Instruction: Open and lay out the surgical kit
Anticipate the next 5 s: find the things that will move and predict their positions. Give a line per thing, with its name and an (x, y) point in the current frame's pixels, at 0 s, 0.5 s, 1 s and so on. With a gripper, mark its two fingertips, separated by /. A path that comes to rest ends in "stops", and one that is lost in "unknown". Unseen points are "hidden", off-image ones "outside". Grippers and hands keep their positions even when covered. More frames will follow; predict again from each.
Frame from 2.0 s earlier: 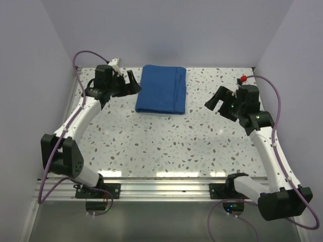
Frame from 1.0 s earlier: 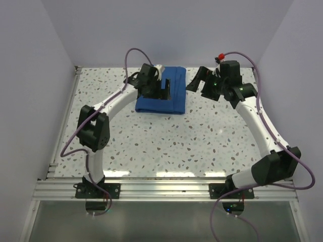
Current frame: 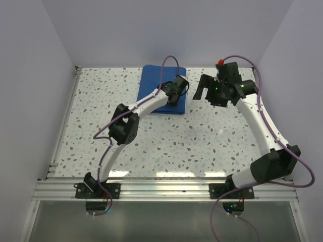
blue surgical drape: (162, 90) (157, 90) (142, 90) (141, 90) (141, 90) (164, 92) stops
robot's left gripper: (168, 102)/(170, 103) (129, 78)/(129, 78) (88, 108)/(103, 101) (94, 112)/(108, 105) (94, 107)/(105, 102) (98, 111)/(109, 106) (105, 107)/(105, 107) (99, 114)/(109, 111) (99, 117)/(108, 114) (99, 117)/(108, 114) (94, 111)/(109, 106)
robot's right gripper: (194, 98)/(211, 103) (179, 84)/(195, 89) (141, 93)/(155, 95) (150, 102)/(152, 102) (182, 94)/(183, 94) (224, 99)/(240, 103) (206, 72)/(219, 81) (209, 71)/(220, 79) (215, 73)/(223, 79) (219, 78)/(219, 78) (221, 73)/(221, 73)

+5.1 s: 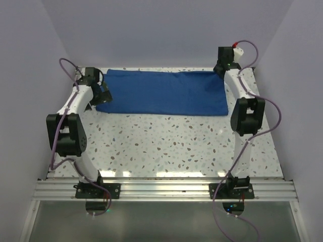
blue surgical drape: (165, 93) (164, 95) (160, 125) (160, 125) (160, 125) (161, 124) (162, 120) stops
steel instrument tray: hidden (167, 94) (167, 101) (167, 101) (167, 101) (167, 100) (165, 96) stops
slim steel scalpel handle: hidden (182, 97) (183, 104) (183, 104) (183, 104) (183, 103) (181, 98) stops
robot's left gripper: (92, 109)/(108, 103) (81, 98)/(98, 89) (84, 100)/(101, 89) (95, 111)/(112, 105) (96, 114)/(111, 109) (102, 92)/(115, 88) (107, 90)/(107, 90) (96, 86)/(109, 80) (97, 98)/(109, 92) (98, 103)/(110, 97) (99, 104)/(110, 98)
robot's right gripper: (220, 71)/(220, 71) (207, 119)/(207, 119) (221, 149)/(240, 156) (212, 120)/(229, 129) (213, 106)/(226, 115) (213, 100)/(223, 108) (216, 92)/(216, 92) (211, 87)/(222, 95) (178, 78)/(185, 80) (180, 92)/(185, 93) (177, 95)/(181, 96)

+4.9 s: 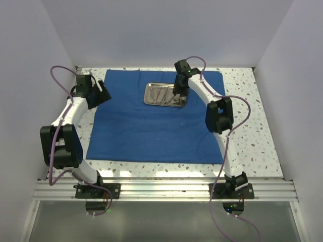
slim steel scalpel handle: (181, 96) (181, 96) (181, 96) (181, 96) (181, 96) (181, 96) (181, 96) (181, 96) (181, 96) (189, 110) (200, 134)
robot's right gripper: (176, 95)/(180, 96) (180, 98)/(185, 99) (178, 100)/(182, 100) (182, 100)/(182, 100) (182, 97)/(182, 97) (179, 100)/(184, 100) (179, 104)/(182, 104) (180, 103)/(181, 103) (181, 102)/(181, 102) (188, 103)/(188, 103) (200, 136)/(200, 136)

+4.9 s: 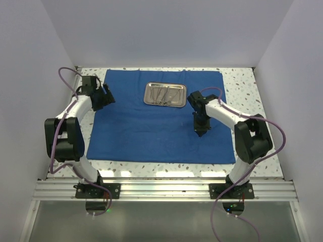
steel instrument tray: (165, 95) (165, 95) (165, 95) (165, 95) (165, 95) (165, 95) (165, 95) (161, 97) (154, 100) stops
slim steel scalpel handle: (200, 134) (200, 136) (200, 136) (198, 136) (198, 136) (198, 136) (198, 136) (197, 137) (194, 139) stops
flat steel scalpel handle: (172, 88) (172, 88) (172, 88) (172, 88) (172, 88) (173, 89) (174, 90) (174, 95) (169, 100) stops
steel tweezers: (151, 94) (151, 94) (151, 94) (151, 94) (151, 94) (151, 94) (151, 94) (148, 96) (141, 99) stops
thin steel tweezers: (153, 94) (153, 94) (153, 94) (153, 94) (153, 94) (153, 94) (153, 94) (149, 96) (143, 99) stops
robot's right gripper: (200, 135)/(200, 135) (197, 138)/(208, 138) (179, 89)/(186, 89) (177, 93)/(182, 93) (180, 91)/(184, 91) (181, 88)/(185, 89) (179, 92)/(182, 92) (174, 93)/(177, 94) (166, 98)/(169, 99) (164, 110)/(170, 109) (166, 114)/(172, 113)

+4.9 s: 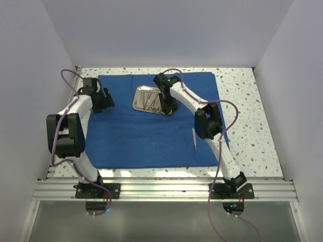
flat steel scalpel handle: (168, 102) (167, 103) (166, 104) (173, 109) (182, 116) (196, 141) (196, 144) stops
robot's left gripper: (102, 111)/(113, 105) (102, 111)/(114, 106) (103, 111)/(114, 106) (103, 111)/(114, 106) (107, 108)/(118, 103) (122, 95)/(134, 92) (141, 95)/(148, 94) (142, 97)/(145, 97) (141, 104)/(143, 104) (140, 106)/(143, 106) (143, 104)/(144, 104)
robot's right gripper: (167, 114)/(172, 113) (165, 113)/(171, 112) (167, 110)/(167, 110) (169, 109)/(169, 109) (178, 109)/(178, 109) (196, 145)/(197, 145) (192, 140)/(207, 138) (193, 137)/(208, 134) stops

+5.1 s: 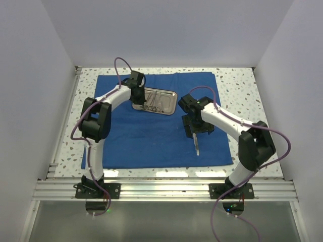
steel tweezers: (142, 98) (141, 98) (139, 97) (134, 112) (131, 126) (128, 138) stops
thin steel tweezers: (143, 99) (144, 100) (144, 100) (144, 100) (144, 100) (144, 100) (144, 100) (143, 100) (138, 103) (131, 117) (126, 136)
robot's left gripper: (143, 104)/(143, 104) (143, 97)/(143, 97) (140, 97)/(140, 97) (125, 129)/(125, 129) (125, 142)/(127, 141) (126, 111)/(136, 109) (140, 101)/(144, 102) (141, 101)/(143, 101) (141, 101)/(141, 101) (131, 132)/(131, 132) (123, 138)/(133, 137)
robot's right gripper: (193, 137)/(208, 133) (192, 137)/(207, 133) (189, 129)/(204, 125) (176, 111)/(193, 107) (160, 92)/(177, 91) (158, 104)/(174, 103) (172, 100)/(189, 99) (179, 99)/(195, 100) (175, 97)/(191, 98) (165, 93)/(180, 96) (169, 104)/(184, 107)

